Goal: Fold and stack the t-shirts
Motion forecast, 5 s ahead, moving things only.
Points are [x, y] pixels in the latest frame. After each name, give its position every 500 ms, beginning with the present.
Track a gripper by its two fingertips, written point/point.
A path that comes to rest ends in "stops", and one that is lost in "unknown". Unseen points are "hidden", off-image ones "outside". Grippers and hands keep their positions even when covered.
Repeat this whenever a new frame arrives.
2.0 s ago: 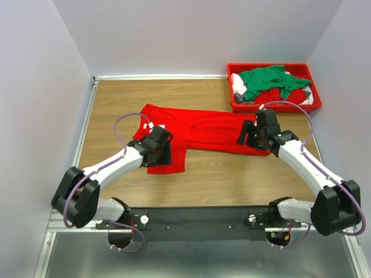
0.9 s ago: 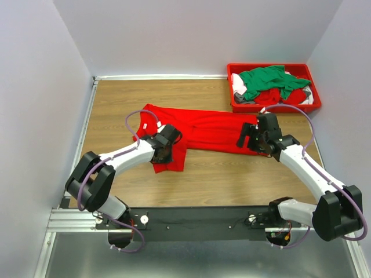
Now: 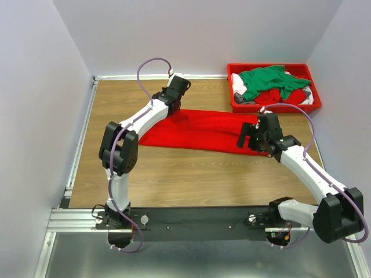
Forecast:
red t-shirt: [199, 130] [199, 130] [199, 130] [199, 130] [201, 132] [203, 134] [210, 135] [216, 135] stops
robot's left gripper: [167, 105]/[167, 105] [160, 104]/[170, 105] [136, 116]/[148, 114] [134, 132]/[143, 131] [131, 138]/[135, 137] [123, 142]/[131, 138] [137, 152]/[146, 149] [151, 151]/[158, 151] [150, 154]/[155, 154] [150, 153]/[156, 154] [142, 150]/[148, 150]
robot's right gripper: [238, 143]/[256, 146] [237, 143]/[255, 146] [243, 141]/[258, 145] [247, 137]/[258, 142] [253, 139]/[261, 146] [254, 139]/[262, 146] [259, 139]/[268, 146] [265, 137]/[275, 145] stops

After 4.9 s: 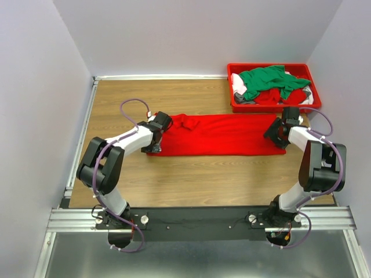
robot's left gripper: [145, 151]/[151, 151] [137, 146]/[144, 146] [155, 127]/[164, 126] [173, 125]/[180, 123] [173, 123]/[179, 121] [172, 126]/[178, 124] [172, 127]/[179, 124] [174, 127]/[178, 125] [175, 125]/[179, 123] [178, 125]/[178, 125] [174, 122]/[174, 122]
robot's right gripper: [266, 138]/[276, 145] [266, 138]/[277, 145] [235, 120]/[247, 121] [203, 122]/[207, 126] [191, 127]/[195, 131] [190, 128]/[193, 133] [191, 127]/[191, 127] stops

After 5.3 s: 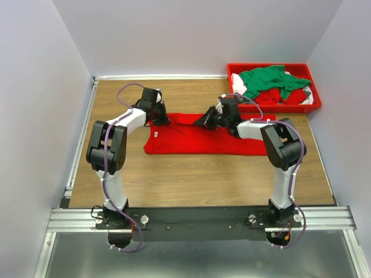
robot's left gripper: [170, 123]/[170, 123] [172, 123]/[173, 122] [173, 122]/[174, 121] [174, 120]/[174, 120] [174, 106]/[174, 106] [171, 113]/[171, 113] [170, 124]/[170, 124] [167, 127]/[167, 127] [165, 130]/[165, 130] [162, 127]/[165, 127] [169, 119]/[172, 118]
robot's right gripper: [193, 124]/[193, 124] [194, 125]/[194, 125] [194, 124]/[194, 124] [195, 125]/[195, 125] [193, 113]/[193, 113] [195, 121]/[195, 121] [196, 125]/[196, 125] [197, 132]/[197, 132] [196, 134]/[202, 137] [192, 119]/[197, 122] [189, 122]/[192, 124]

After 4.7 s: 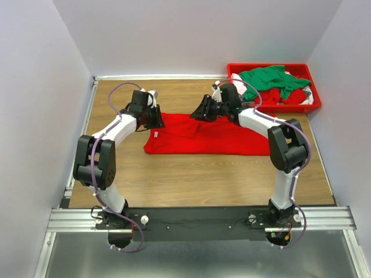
red t-shirt: [213, 134] [213, 133] [213, 133] [213, 133] [207, 139] [194, 149] [188, 153] [188, 153] [188, 153] [188, 153] [188, 149]
robot's left gripper: [161, 126]/[164, 125] [172, 124]/[174, 124] [159, 112]/[163, 112] [162, 135]/[166, 135] [159, 130]/[162, 130] [153, 109]/[156, 109] [149, 94]/[153, 94] [105, 96]/[128, 92] [136, 121]/[153, 119] [164, 116]/[178, 115] [168, 115]/[181, 116]
robot's right gripper: [190, 117]/[194, 119] [192, 127]/[195, 128] [207, 118]/[217, 120] [230, 142]/[243, 142] [225, 150]/[237, 150] [174, 182]/[187, 178] [166, 170]/[179, 164] [184, 154]/[199, 150] [192, 160]/[208, 156] [191, 172]/[206, 166] [190, 173]/[205, 168]

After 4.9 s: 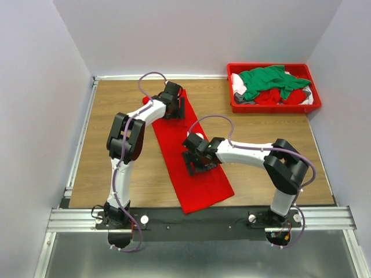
red t-shirt: [188, 151] [185, 138] [185, 138] [185, 138] [185, 138] [185, 138] [185, 139] [185, 139] [185, 140] [185, 142] [185, 134]
robot's left gripper: [167, 117]/[181, 117] [173, 103]/[186, 104] [160, 90]/[177, 90] [149, 156]/[164, 155] [156, 173]/[168, 172] [158, 183]/[168, 182] [158, 188]/[165, 187] [162, 187]/[168, 186] [163, 191]/[169, 191] [170, 194]/[170, 194] [172, 185]/[172, 185]
robot's right gripper: [191, 174]/[206, 169] [181, 163]/[196, 159] [186, 154]/[202, 151] [211, 178]/[219, 178] [212, 184]/[217, 184] [212, 183]/[212, 183] [213, 184]/[213, 184] [214, 184]/[214, 184] [214, 185]/[214, 185] [215, 187]/[215, 187] [211, 175]/[211, 175]

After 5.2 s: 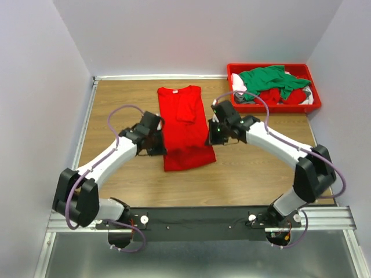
red t-shirt: [184, 129] [184, 122] stops
robot's left gripper: [167, 154]/[167, 154] [163, 126]/[163, 126] [161, 126]/[161, 126] [161, 127]/[161, 127] [154, 120]/[168, 117] [179, 143]/[179, 143] [179, 149]/[179, 149] [175, 136]/[177, 136] [171, 150]/[171, 150] [165, 153]/[165, 153] [167, 142]/[167, 142]
robot's right gripper: [206, 144]/[206, 144] [207, 127]/[207, 127] [206, 121]/[206, 121] [205, 125]/[205, 125] [200, 118]/[207, 118] [191, 133]/[193, 133] [188, 122]/[190, 122] [193, 110]/[198, 111] [196, 147]/[199, 148] [205, 149]/[207, 152] [182, 145]/[184, 147]

